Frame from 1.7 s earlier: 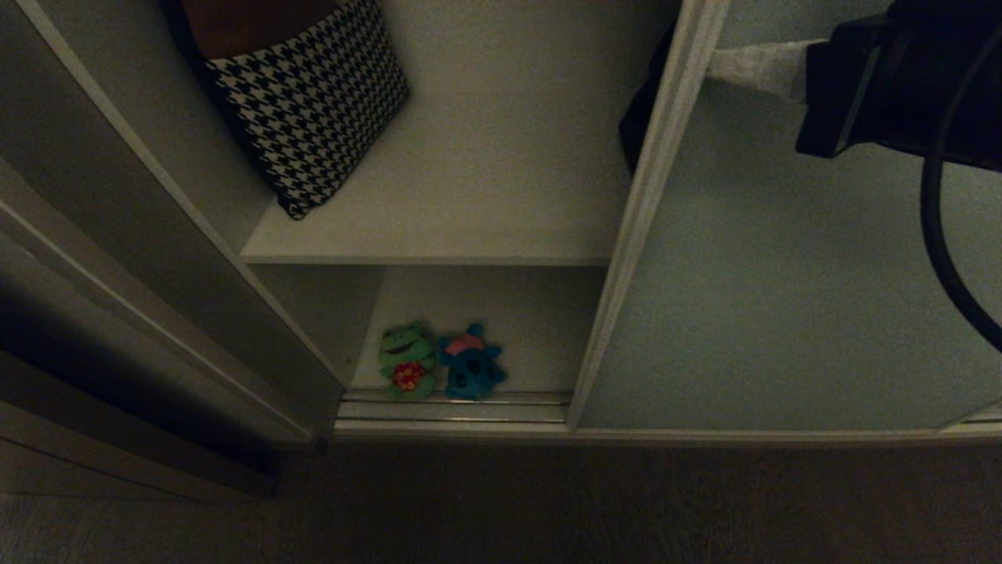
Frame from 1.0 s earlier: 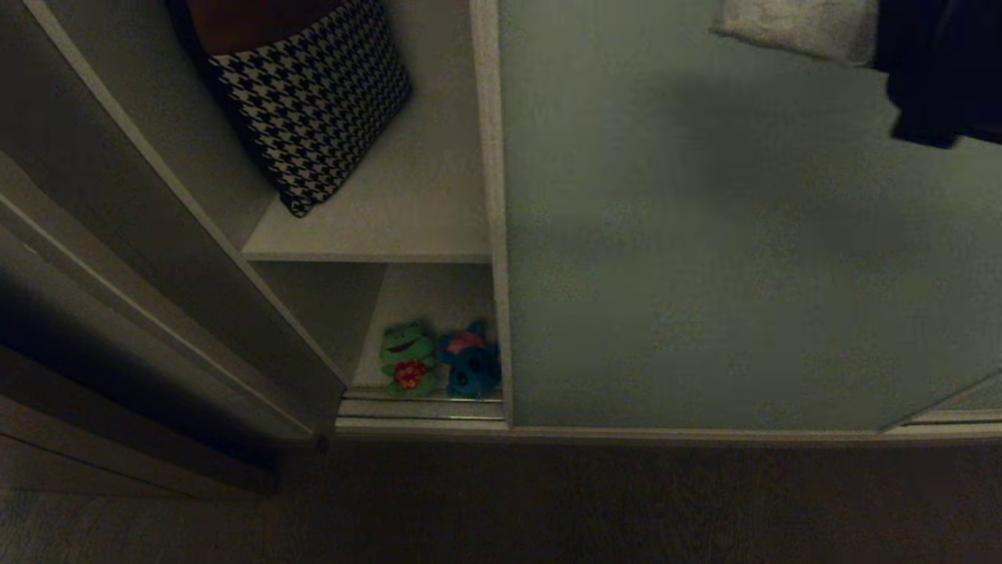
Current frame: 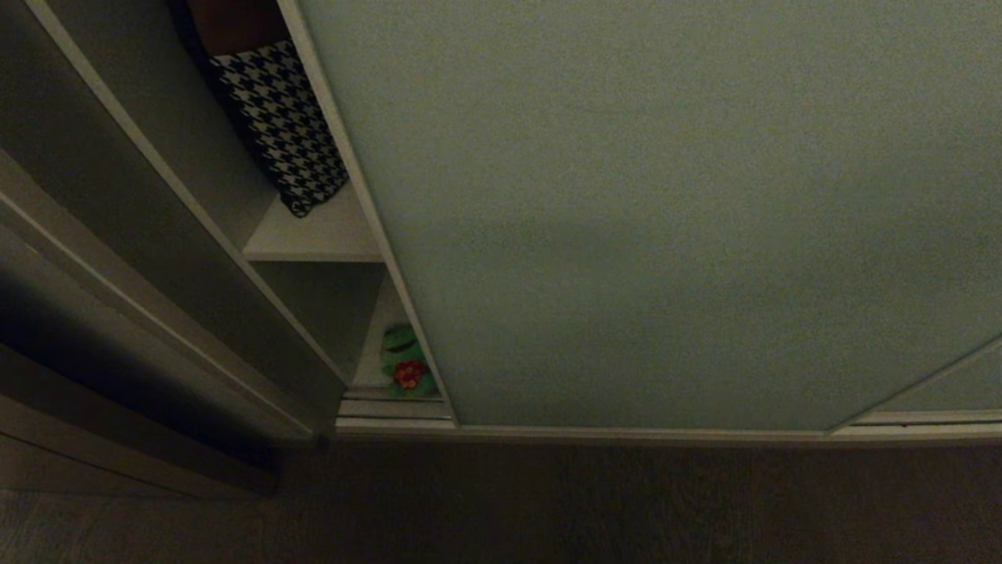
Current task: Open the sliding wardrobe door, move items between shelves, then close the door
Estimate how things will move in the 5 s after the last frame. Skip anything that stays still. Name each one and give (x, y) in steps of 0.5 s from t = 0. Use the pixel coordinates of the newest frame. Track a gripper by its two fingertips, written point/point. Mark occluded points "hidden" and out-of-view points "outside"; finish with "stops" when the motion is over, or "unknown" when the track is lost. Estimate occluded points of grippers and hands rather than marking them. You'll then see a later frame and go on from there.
pale green sliding wardrobe door: (675, 202) (662, 200) (653, 199) (651, 199) (651, 199) (651, 199) (651, 199) (642, 198) (612, 194) (567, 189) (523, 185)

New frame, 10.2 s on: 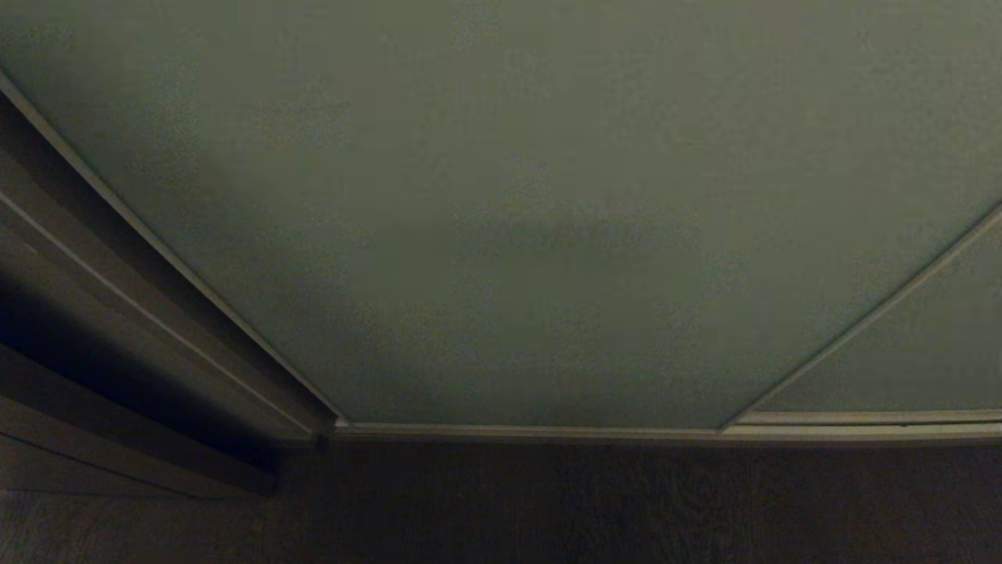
pale green sliding wardrobe door: (529, 185) (529, 185) (529, 185) (529, 185) (532, 185) (537, 186) (553, 187) (574, 189) (601, 192) (644, 198) (703, 206)

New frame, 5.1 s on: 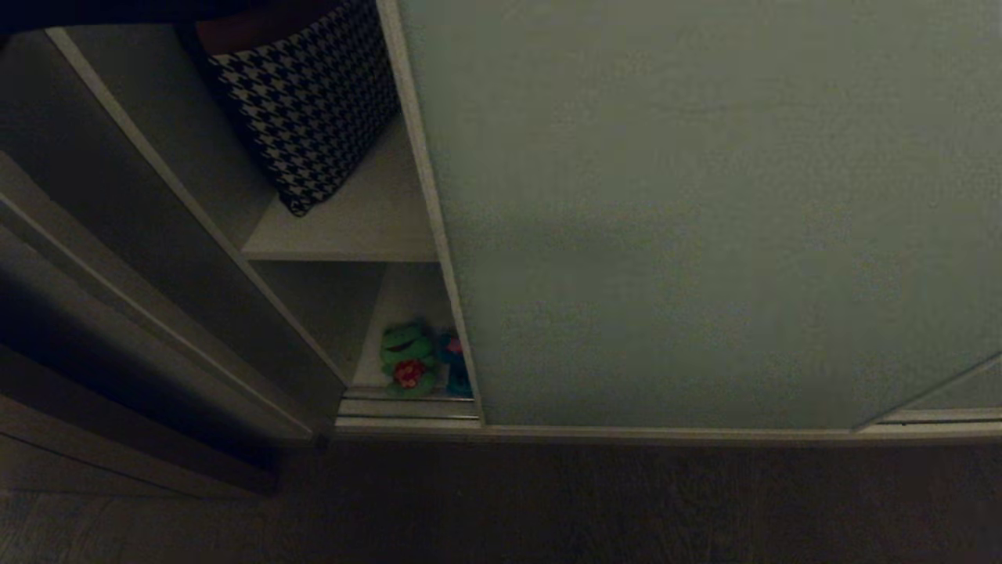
pale green sliding wardrobe door: (711, 207) (750, 213) (788, 219) (824, 224) (852, 231) (873, 238) (887, 250) (896, 268) (902, 288) (905, 310) (906, 314)
green frog plush toy: (409, 360) (409, 360) (409, 360) (409, 360) (409, 360) (409, 360) (409, 360) (406, 352) (402, 338) (395, 313) (392, 306)
blue plush toy with pink shirt: (471, 362) (471, 362) (471, 362) (471, 362) (471, 362) (471, 362) (471, 362) (470, 354) (468, 340) (465, 318) (464, 311)
robot's left gripper: outside outside (115, 166)/(117, 166) (51, 484)/(53, 485) outside outside stops

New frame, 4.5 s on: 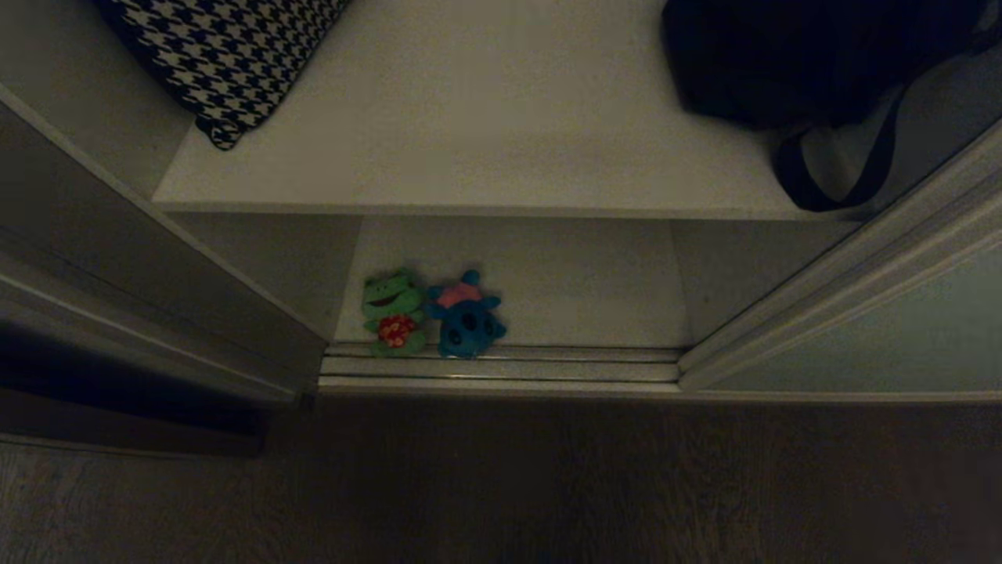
robot's left gripper: outside outside outside (63, 470)/(64, 470) (252, 425)/(253, 426) (315, 452)/(316, 452) (350, 392)/(354, 392) (343, 352)/(381, 350) (351, 340)/(400, 335) (369, 333)/(418, 324) (385, 318)/(425, 309)

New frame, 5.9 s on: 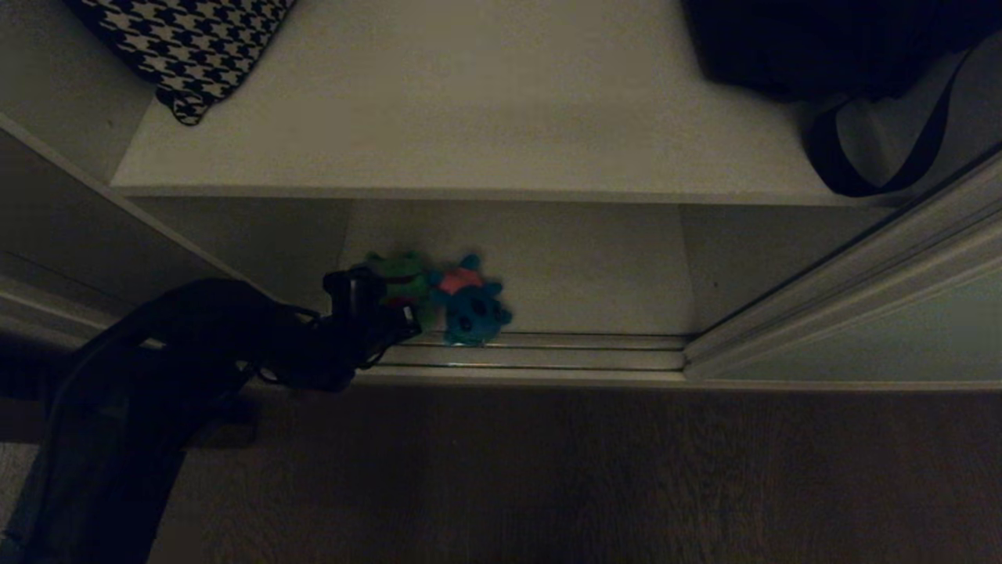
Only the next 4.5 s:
green frog plush toy: (399, 296) (369, 349) (324, 393) (241, 425) (132, 332) (120, 116) (285, 42) (336, 15) (354, 16) (346, 18)
robot's left gripper: (398, 318)/(407, 316) (370, 361)/(381, 360) (316, 439)/(330, 440) (226, 483)/(242, 487) (105, 426)/(123, 432) (145, 170)/(162, 170) (315, 59)/(330, 56) (343, 57)/(358, 54) (323, 45)/(369, 34) (289, 15)/outside

